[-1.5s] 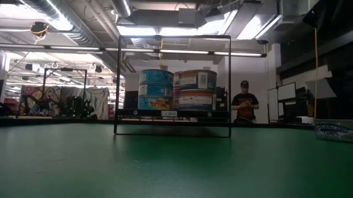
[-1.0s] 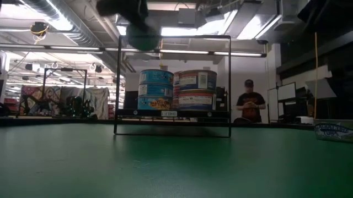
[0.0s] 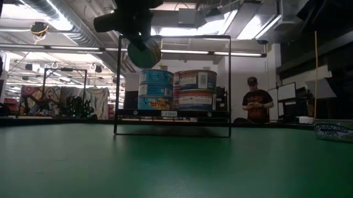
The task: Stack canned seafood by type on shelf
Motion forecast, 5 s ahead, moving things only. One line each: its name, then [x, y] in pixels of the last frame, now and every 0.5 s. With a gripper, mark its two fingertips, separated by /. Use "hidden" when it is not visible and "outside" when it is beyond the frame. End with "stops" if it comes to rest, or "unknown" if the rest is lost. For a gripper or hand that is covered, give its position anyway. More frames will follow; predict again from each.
blue yellowfin tuna can: [145, 52] [151, 51] [157, 49] [158, 52] [157, 57] [157, 60] [156, 61] [156, 61] [158, 61] stops
robot's left gripper: [149, 45]/[143, 50] [145, 47]/[140, 51] [156, 34]/[152, 34] [162, 41]/[158, 47] [160, 48]/[155, 54] [159, 53]/[153, 61] [157, 54]/[149, 65] [160, 53]/[149, 66] [161, 50]/[151, 62] [157, 57]/[145, 69] [155, 56]/[144, 67]
robot's right gripper: [322, 13]/[310, 23] [309, 12]/[300, 22] [305, 11]/[297, 21] [298, 12]/[291, 20] [297, 11]/[290, 20] [297, 11]/[291, 20] [300, 10]/[293, 19] [300, 10]/[293, 19] [300, 10]/[293, 19] [300, 10]/[293, 19] [305, 9]/[297, 19]

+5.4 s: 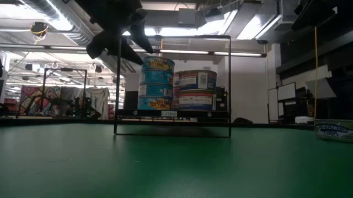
green albacore tuna can: [338, 131] [338, 131] [338, 131] [338, 131] [337, 131] [337, 131] [338, 130] [332, 127] [322, 121] [316, 117] [302, 117]
robot's left gripper: [153, 53]/[142, 64] [149, 21]/[144, 32] [148, 9]/[146, 8] [146, 3]/[144, 1] [146, 3]/[144, 1] [146, 3]/[144, 1] outside outside outside [309, 4]/[321, 32] [310, 53]/[316, 87]
robot's right gripper: [309, 8]/[299, 19] [326, 6]/[314, 20] outside outside outside outside outside outside outside [349, 74]/[349, 74] [308, 77]/[308, 77]

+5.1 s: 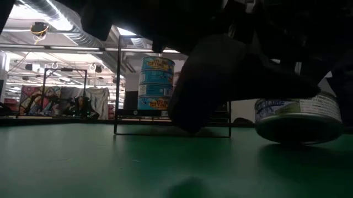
green albacore tuna can: [298, 117] [304, 112] [306, 110] [281, 68] [255, 25] hidden [123, 29] [132, 64] [145, 72] hidden hidden
robot's left gripper: [308, 56]/[313, 90] [289, 81]/[288, 117] [289, 86]/[288, 113] [291, 68]/[292, 87] outside outside [115, 28]/[113, 32] [138, 57]/[136, 62] [144, 65]/[142, 70] [147, 72]/[145, 77] [152, 83]/[149, 89]
robot's right gripper: [311, 77]/[311, 77] [317, 66]/[317, 66] [318, 56]/[318, 56] [334, 32]/[322, 55] outside outside/[295, 8] [277, 15]/[275, 24] [265, 29]/[267, 36] stops

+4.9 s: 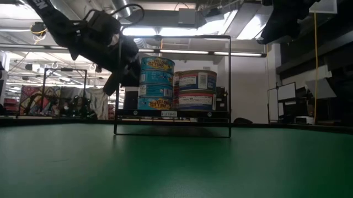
robot's left gripper: [152, 80]/[149, 86] [153, 86]/[150, 92] [153, 86]/[149, 95] [154, 84]/[150, 93] [154, 86]/[149, 95] [154, 87]/[149, 94] [155, 85]/[150, 91] [154, 86]/[149, 92] [152, 65]/[148, 74] [118, 31]/[118, 33] [108, 36]/[104, 29]
robot's right gripper: [265, 30]/[266, 37] [265, 30]/[266, 37] [265, 30]/[266, 37] [265, 30]/[266, 37] [265, 30]/[266, 37] [266, 29]/[267, 36] [266, 29]/[267, 36] [266, 29]/[267, 36] [268, 27]/[268, 35] outside/[273, 3] [275, 10]/[271, 19]

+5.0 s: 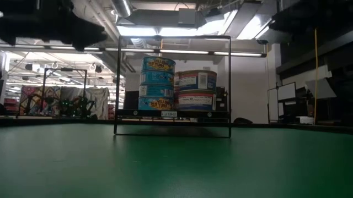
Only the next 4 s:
robot's left gripper: [108, 36]/[104, 29] [104, 47]/[99, 40] [99, 60]/[96, 56] [98, 59]/[96, 54] [99, 65]/[97, 59] stops
robot's right gripper: [275, 10]/[271, 19] [286, 22]/[280, 31] [290, 41]/[284, 48] [289, 40]/[282, 48] [293, 46]/[284, 53] stops

